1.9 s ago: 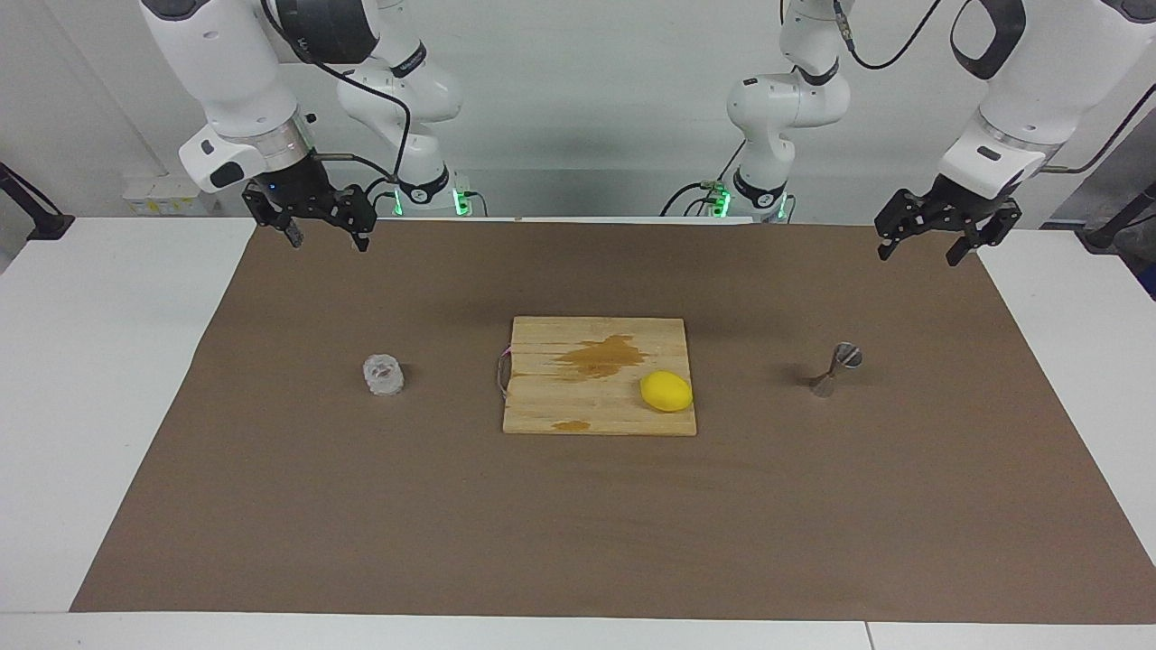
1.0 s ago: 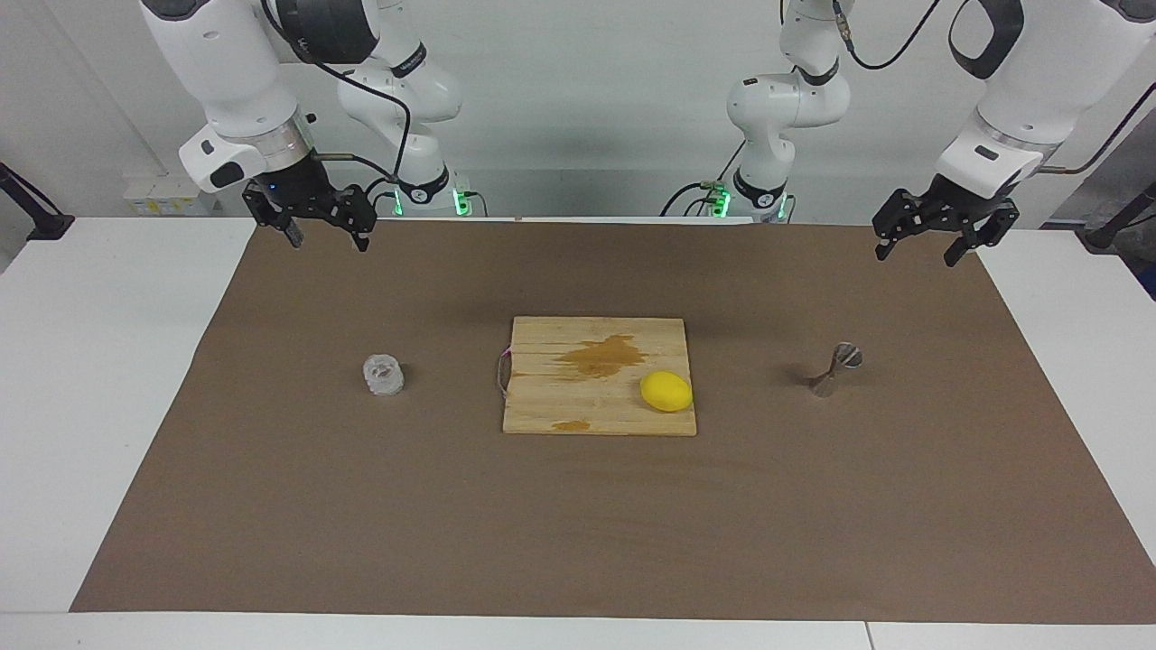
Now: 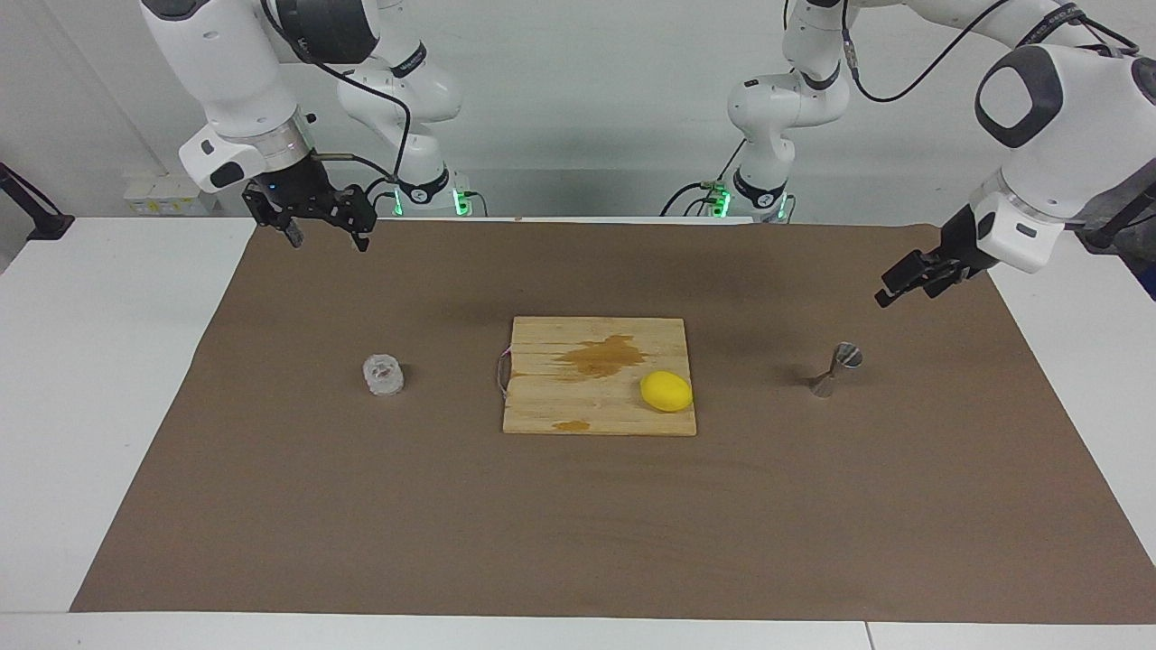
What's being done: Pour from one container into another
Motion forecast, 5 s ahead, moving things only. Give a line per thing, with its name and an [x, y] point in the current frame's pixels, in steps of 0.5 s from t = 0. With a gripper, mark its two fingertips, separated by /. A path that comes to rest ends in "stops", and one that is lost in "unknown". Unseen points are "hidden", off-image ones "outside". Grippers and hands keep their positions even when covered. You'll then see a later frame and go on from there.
robot's left gripper: [884, 301]/[929, 292] [902, 331]/[925, 308] [913, 360]/[914, 328] [906, 385]/[896, 345] [892, 393]/[879, 352] [869, 397]/[855, 355] [857, 396]/[843, 353] [855, 392]/[841, 350] [851, 392]/[836, 349] stops

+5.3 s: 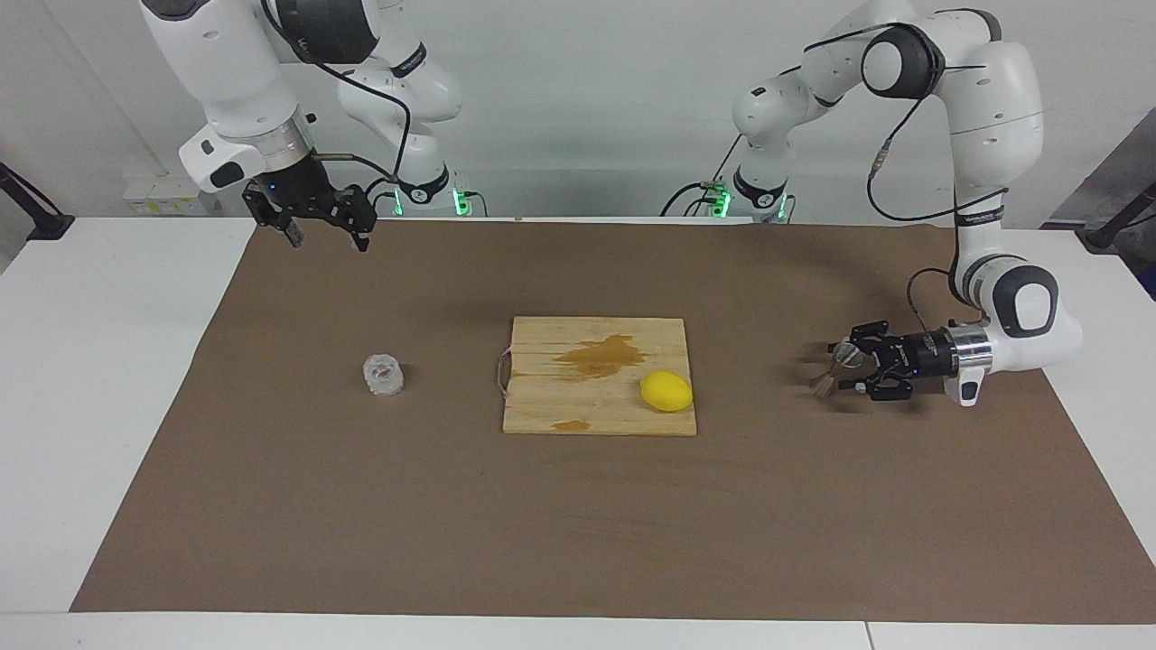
metal jigger: [836, 370] [836, 370] [836, 370] [836, 370] [836, 369] [836, 368] [836, 367] [836, 367] [835, 368] [823, 369] [781, 363]
robot's left gripper: [841, 385]/[831, 351] [836, 381]/[828, 355] [839, 379]/[832, 356] [840, 379]/[832, 356] [839, 379]/[832, 357] [837, 376]/[831, 358] [835, 374]/[830, 360] [836, 375]/[831, 361] [836, 377]/[831, 362] [824, 378]/[818, 362] [787, 376]/[782, 360]

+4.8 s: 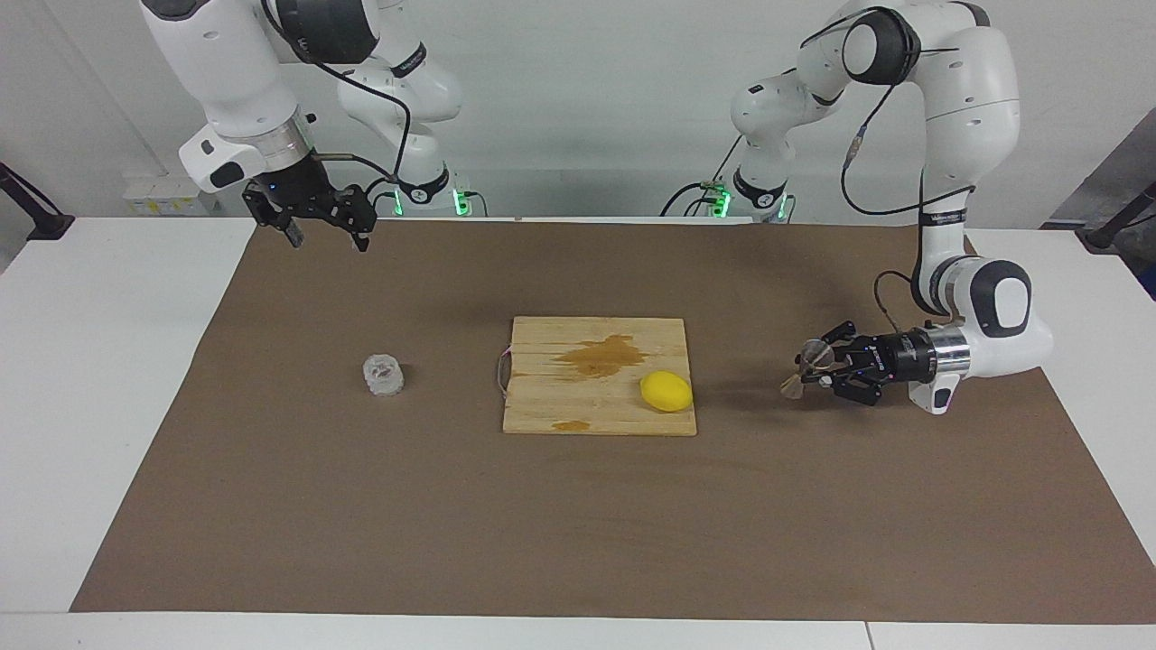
metal jigger: [806, 368] [733, 352] [675, 341] [640, 339] [615, 336] [610, 342] [599, 346] stops
robot's left gripper: [805, 378]/[799, 362] [740, 365]/[735, 349] [674, 356]/[668, 341] [627, 350]/[620, 337] [611, 347]/[604, 335] [612, 355]/[604, 344] [598, 357]/[591, 346] [599, 361]/[592, 350] stops

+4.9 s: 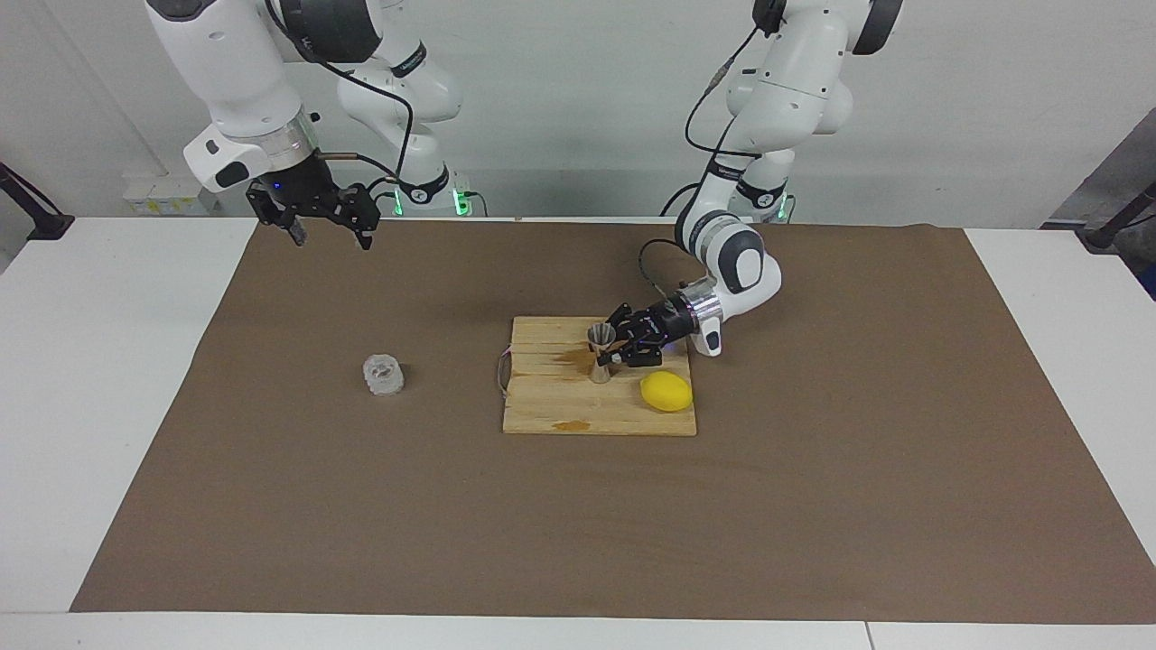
robot's left gripper: [600, 366]/[592, 353] [612, 374]/[592, 343] [624, 376]/[600, 342] [649, 372]/[626, 337] [687, 360]/[668, 327] [738, 356]/[724, 325] [797, 345]/[796, 317] [826, 342]/[841, 319] [853, 333]/[889, 322] [887, 309]/[944, 310] [862, 287]/[922, 292]
robot's right gripper: [305, 242]/[366, 245] [308, 236]/[368, 240] [310, 231]/[370, 235] [311, 240]/[372, 229] [307, 275]/[361, 246] [304, 297]/[347, 260] [304, 321]/[338, 279] [314, 347]/[342, 304] [327, 363]/[354, 321] [334, 380]/[359, 339] [353, 390]/[376, 349]

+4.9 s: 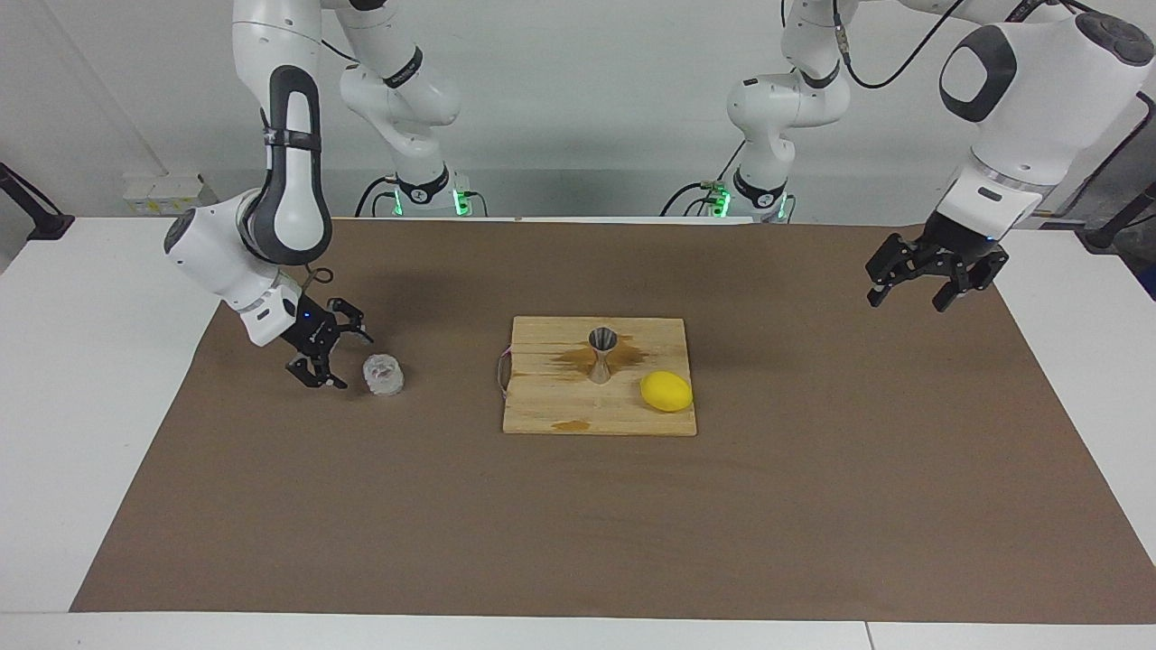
small clear glass: [383, 374] [383, 374] [383, 374] [384, 375] [385, 376] [391, 376] [394, 375] [395, 374] [424, 368] [433, 367] [466, 356]
robot's left gripper: [863, 290]/[924, 296] [871, 271]/[933, 274] [885, 255]/[949, 254] stops
robot's right gripper: [351, 389]/[374, 348] [369, 398]/[391, 357] [375, 404]/[397, 363] [381, 404]/[402, 363] [384, 403]/[402, 368] [395, 399]/[407, 376] [397, 399]/[409, 375] [394, 400]/[405, 377] [422, 395]/[435, 371] [448, 390]/[462, 365] [475, 379]/[488, 355]

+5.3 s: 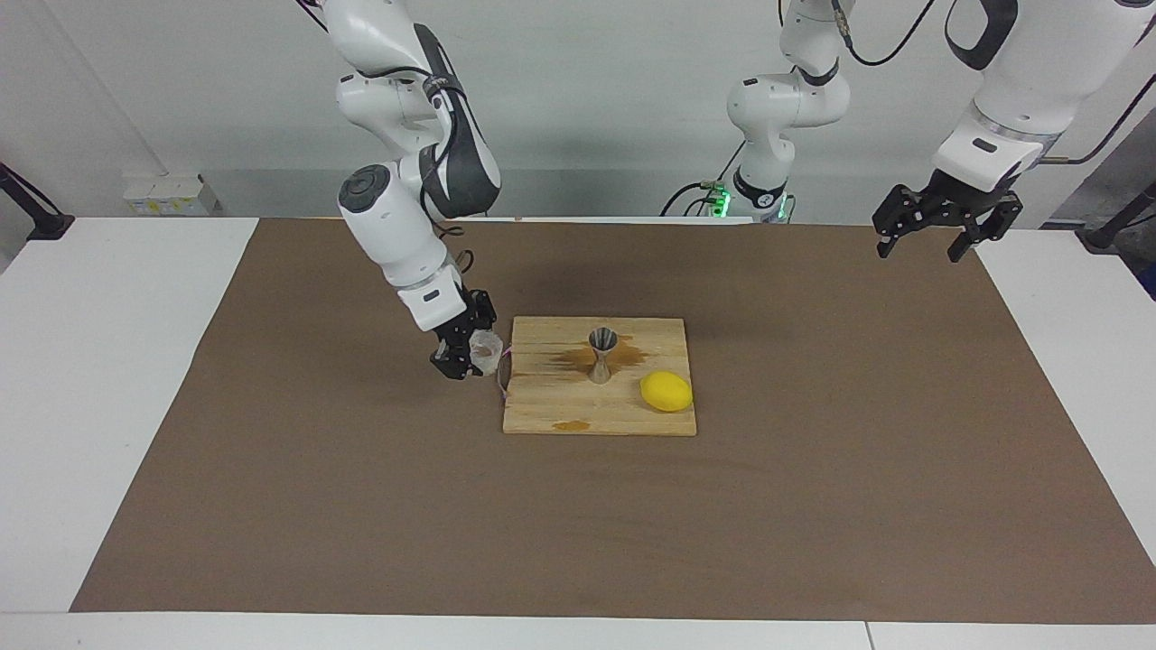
small clear glass: [486, 350] [512, 340] [537, 332] [555, 330] [568, 328] [573, 327] [577, 328] stops
robot's right gripper: [486, 374]/[500, 350] [505, 367]/[518, 343] [530, 357]/[544, 335] [543, 358]/[557, 336] [555, 356]/[566, 334] stops

